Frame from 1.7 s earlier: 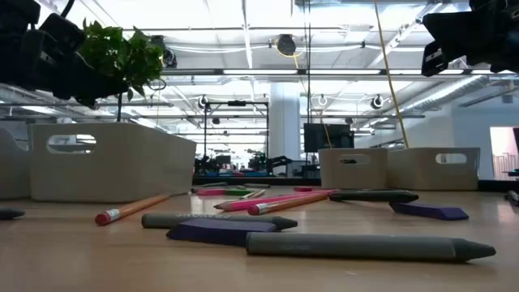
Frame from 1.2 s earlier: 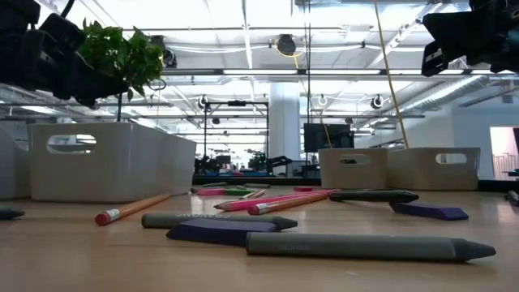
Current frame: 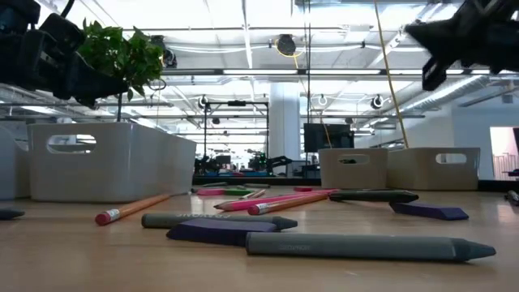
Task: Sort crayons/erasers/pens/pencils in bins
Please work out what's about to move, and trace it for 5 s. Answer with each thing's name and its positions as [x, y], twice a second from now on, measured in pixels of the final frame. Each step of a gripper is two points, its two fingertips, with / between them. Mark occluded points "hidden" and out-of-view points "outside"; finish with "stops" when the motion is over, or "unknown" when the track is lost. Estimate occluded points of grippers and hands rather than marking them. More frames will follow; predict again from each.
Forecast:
dark pen: [372, 193] [372, 193] [372, 193] [372, 193] [372, 193] [370, 193] [369, 166] [359, 146] [350, 137] hidden hidden
robot's right gripper: [399, 43]/[399, 43] [344, 54]/[344, 54] [353, 71]/[353, 71] [375, 149]/[360, 150] [373, 193]/[363, 191] [371, 195]/[368, 194] [380, 170]/[376, 170] [339, 106]/[340, 107] [348, 135]/[350, 136] [354, 169]/[357, 170] [342, 144]/[350, 145]

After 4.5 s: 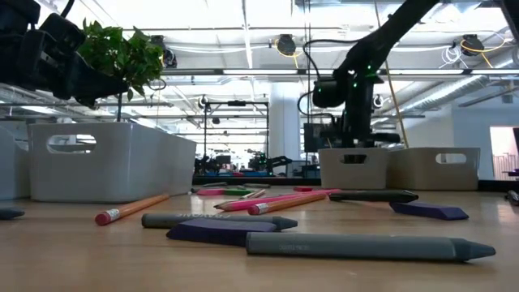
black and silver pen: [513, 197] [513, 197] [513, 197] [513, 197] [513, 197] [512, 197] [486, 188] [402, 130] [348, 126] hidden hidden
robot's right gripper: [354, 169]/[357, 170] [342, 144]/[350, 145] [361, 87]/[366, 89] outside [508, 187]/outside [499, 200]/[517, 201] [491, 195]/[498, 195] [393, 114]/[396, 114] [341, 121]/[343, 122] [346, 167]/[348, 167] [340, 126]/[349, 126]

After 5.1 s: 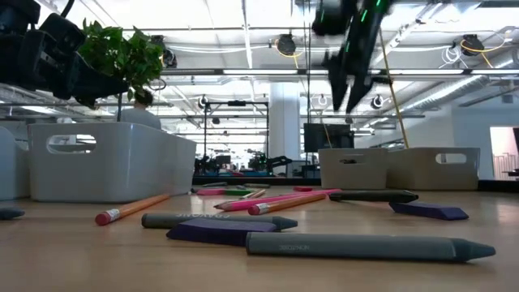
black pen: hidden hidden hidden hidden hidden [435, 123] [329, 80] [337, 124] hidden hidden hidden
robot's right gripper: [338, 103]/[349, 105] [446, 66]/[468, 68] outside outside outside [428, 121]/[432, 122] [313, 67]/[315, 67] [340, 124]/[343, 124] [350, 163]/[353, 163] [333, 129]/[343, 130] [334, 47]/[344, 58]

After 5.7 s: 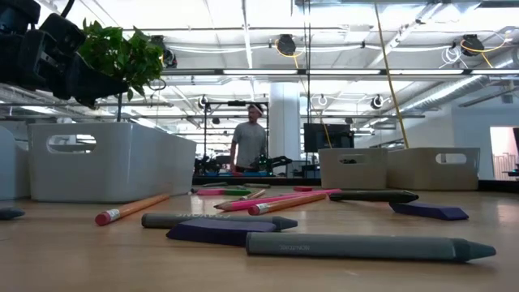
black pen: hidden hidden hidden [457, 123] [361, 114] [343, 149] hidden hidden hidden hidden hidden
robot's left gripper: [129, 89]/[128, 88] [129, 89]/[128, 88] [129, 89]/[128, 88] [129, 89]/[128, 88] [129, 89]/[128, 88] [129, 89]/[128, 88] [130, 34]/[129, 31] [148, 48]/[147, 46] [211, 89]/[215, 86] [220, 141]/[236, 138] [213, 172]/[226, 171]
robot's right gripper: outside outside outside [517, 143]/[516, 143] [338, 102]/[339, 102] [341, 148]/[343, 148] [331, 147]/[339, 147] [316, 62]/[323, 66] outside/[324, 4] outside/[342, 3] outside

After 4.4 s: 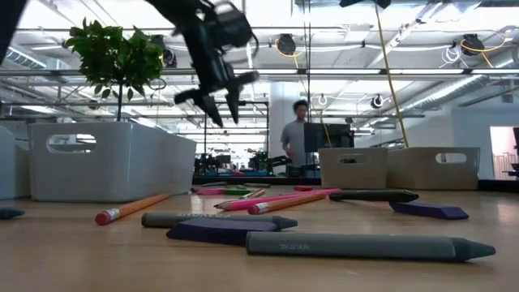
gray pen: [213, 185] [213, 185] [213, 185] [215, 185] [223, 175] [268, 109] [333, 104] [349, 92] [353, 42] [354, 32] [349, 27]
robot's left gripper: [224, 129]/[239, 126] [214, 170]/[228, 169] [219, 181]/[232, 180] [216, 187]/[224, 187] [221, 185]/[224, 185] [276, 105]/[278, 104] [333, 99]/[335, 98] [349, 83]/[351, 81] [357, 26]/[358, 23] [353, 25]/[355, 23] [347, 24]/[350, 18]
robot's right gripper: outside/[341, 3] outside [301, 10]/[304, 18] [308, 32]/[311, 39] [325, 46]/[328, 52] [360, 39]/[362, 45] [396, 7]/[395, 15] [376, 59]/[381, 67] [338, 31]/[342, 46] [341, 29]/[343, 35] [341, 32]/[341, 35]

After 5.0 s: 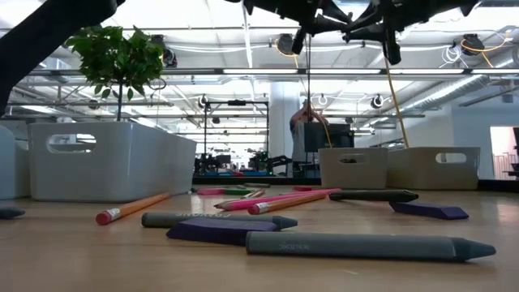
gray pen: [349, 27] [341, 84] [350, 161] hidden hidden hidden hidden hidden hidden hidden hidden
robot's left gripper: [347, 24]/[350, 18] [256, 44]/[265, 36] [187, 25]/[197, 20] [177, 36]/[187, 30] [232, 45]/[250, 32] outside outside outside outside outside outside
robot's right gripper: [341, 32]/[341, 35] [339, 94]/[340, 95] [354, 165]/[356, 165] [343, 146]/[353, 147] [328, 52]/[334, 60] [360, 38]/[362, 50] outside/[409, 14] outside outside outside outside

